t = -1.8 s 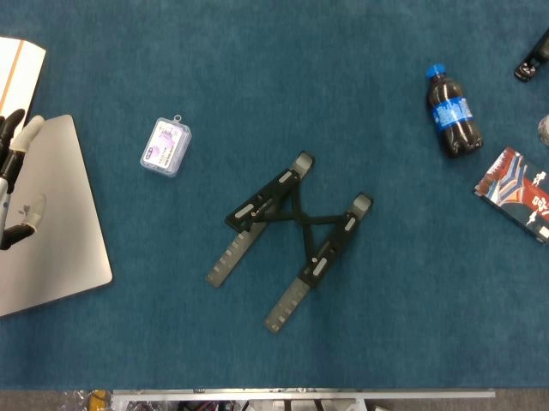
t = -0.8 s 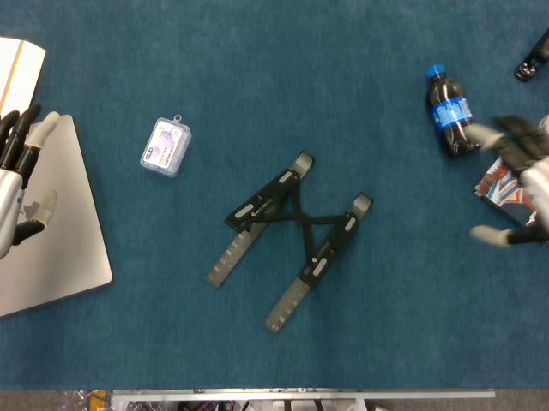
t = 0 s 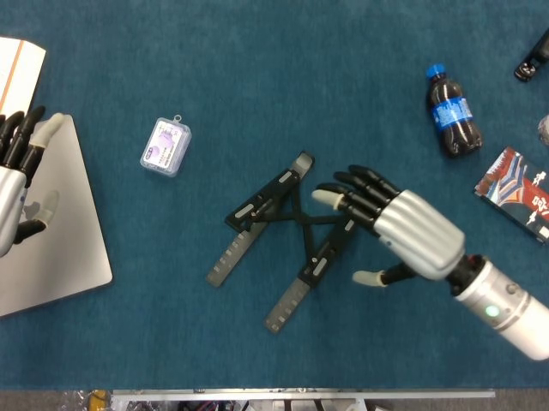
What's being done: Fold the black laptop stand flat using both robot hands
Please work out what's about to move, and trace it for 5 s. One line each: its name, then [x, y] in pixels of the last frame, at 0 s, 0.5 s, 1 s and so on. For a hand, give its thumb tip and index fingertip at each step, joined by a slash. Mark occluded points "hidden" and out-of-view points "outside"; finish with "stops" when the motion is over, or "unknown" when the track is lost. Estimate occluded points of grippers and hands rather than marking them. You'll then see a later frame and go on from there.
black folding laptop stand: [292, 235] [292, 235] [293, 233] [297, 222] [301, 215] [300, 217] [300, 217] [304, 213] stops
left robot hand: [55, 193]/[61, 116] [44, 194]/[48, 116] [40, 194]/[43, 116] [45, 197]/[50, 119] [49, 200]/[56, 122] [53, 204]/[61, 127] [72, 216]/[87, 141] [114, 237]/[140, 170] [157, 250]/[193, 189] [159, 241]/[195, 181] [119, 223]/[147, 156]
right robot hand: [355, 277]/[314, 194] [329, 285]/[280, 212] [328, 262]/[279, 188] [354, 226]/[318, 148] [381, 197]/[357, 115] [402, 194]/[386, 107] [380, 209]/[359, 124] [369, 194]/[348, 110] [369, 187]/[348, 103] [359, 217]/[336, 132] [347, 257]/[317, 168]

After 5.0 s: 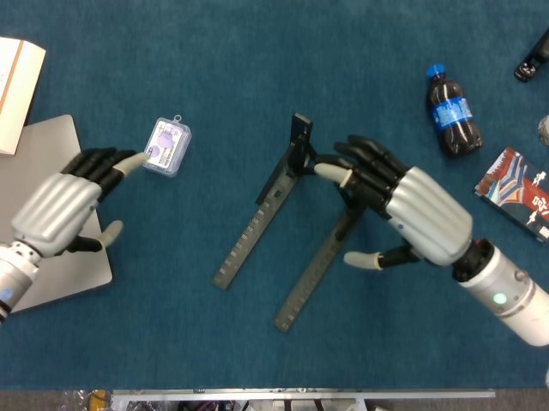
left robot hand: [119, 223]/[147, 156] [112, 223]/[137, 155] [109, 225]/[134, 156] [106, 226]/[131, 157] [105, 227]/[129, 159] [104, 228]/[128, 159] [106, 228]/[130, 160] [113, 228]/[138, 160] stops
right robot hand: [347, 257]/[317, 168] [326, 283]/[281, 193] [294, 278]/[250, 188] [268, 269]/[226, 182] [266, 256]/[230, 171] [280, 256]/[245, 171] [304, 275]/[263, 190] [335, 286]/[291, 202] [344, 287]/[301, 202] [345, 293]/[299, 202] [361, 276]/[322, 177]

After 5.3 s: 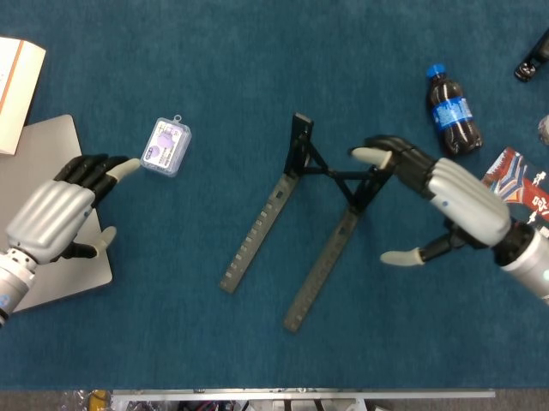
black folding laptop stand: [311, 213] [311, 213] [298, 228] [295, 237] stops
left robot hand: [114, 229]/[139, 162] [120, 229]/[146, 161] [114, 229]/[139, 161] [114, 227]/[139, 159] [129, 231]/[159, 167] [155, 249]/[192, 191] [172, 247]/[208, 200] [192, 254]/[206, 222] [219, 260]/[222, 243] [231, 252]/[234, 234] [228, 245]/[231, 226]
right robot hand: [383, 257]/[353, 152] [395, 255]/[370, 152] [383, 289]/[345, 190] [380, 308]/[335, 211] [391, 280]/[353, 185] [397, 262]/[357, 180] [401, 257]/[352, 189] [407, 252]/[355, 191] [398, 251]/[343, 198] [382, 252]/[326, 204] [368, 250]/[310, 204]

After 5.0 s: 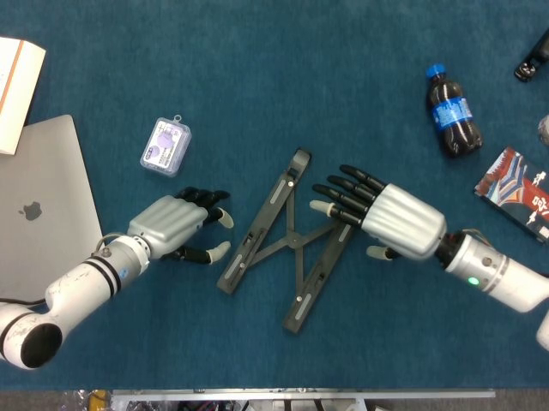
black folding laptop stand: [294, 241] [294, 241] [294, 241] [293, 240] [289, 240] [286, 243] [281, 244] [276, 244] stops
left robot hand: [228, 245]/[231, 226] [230, 245]/[232, 227] [231, 246]/[234, 229] [235, 250]/[237, 235] [238, 254]/[239, 240] [239, 258]/[238, 247] [240, 256]/[232, 253] [238, 260]/[231, 256] [237, 264]/[231, 258] [231, 262]/[236, 241] [214, 243]/[226, 203]
right robot hand: [369, 250]/[311, 204] [356, 248]/[299, 203] [350, 248]/[291, 205] [344, 246]/[284, 204] [340, 245]/[280, 202] [334, 242]/[274, 199] [328, 236]/[267, 192] [323, 232]/[263, 188] [319, 231]/[259, 187] stops

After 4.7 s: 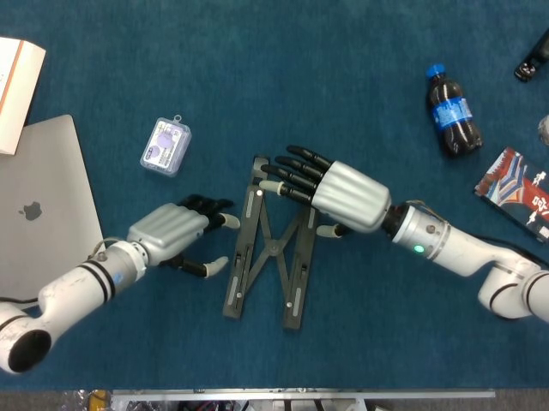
left robot hand: [226, 259]/[238, 225] [203, 229]/[214, 183] [184, 212]/[193, 158] [167, 197]/[173, 138] [158, 194]/[163, 136] [156, 192]/[160, 135] [157, 193]/[160, 134] [158, 193]/[162, 136] [161, 194]/[166, 137] stops
right robot hand: [318, 229]/[261, 183] [323, 237]/[257, 182] [323, 247]/[247, 212] [321, 256]/[237, 240] [313, 260]/[231, 251] [312, 262]/[229, 252] [310, 262]/[227, 252] [310, 261]/[227, 250] [311, 260]/[228, 247] [307, 259]/[228, 245] [304, 259]/[227, 245]

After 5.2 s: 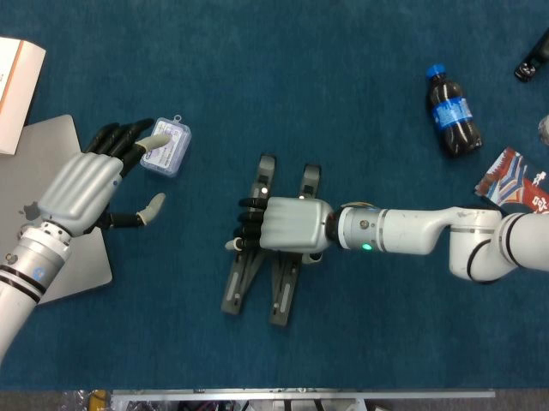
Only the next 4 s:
black folding laptop stand: [271, 240] [280, 242] [285, 243] [296, 243] stops
left robot hand: [163, 195]/[169, 138] [163, 195]/[169, 138] [164, 194]/[170, 138] [165, 195]/[171, 138] [162, 192]/[168, 135] [136, 179]/[145, 115] [85, 168]/[96, 96] [50, 171]/[55, 97] [40, 174]/[44, 100]
right robot hand: [304, 259]/[226, 246] [305, 259]/[228, 247] [308, 259]/[232, 247] [315, 254]/[242, 240] [323, 237]/[252, 216] [360, 191]/[302, 147] [455, 144]/[429, 72] [527, 134]/[523, 52] outside

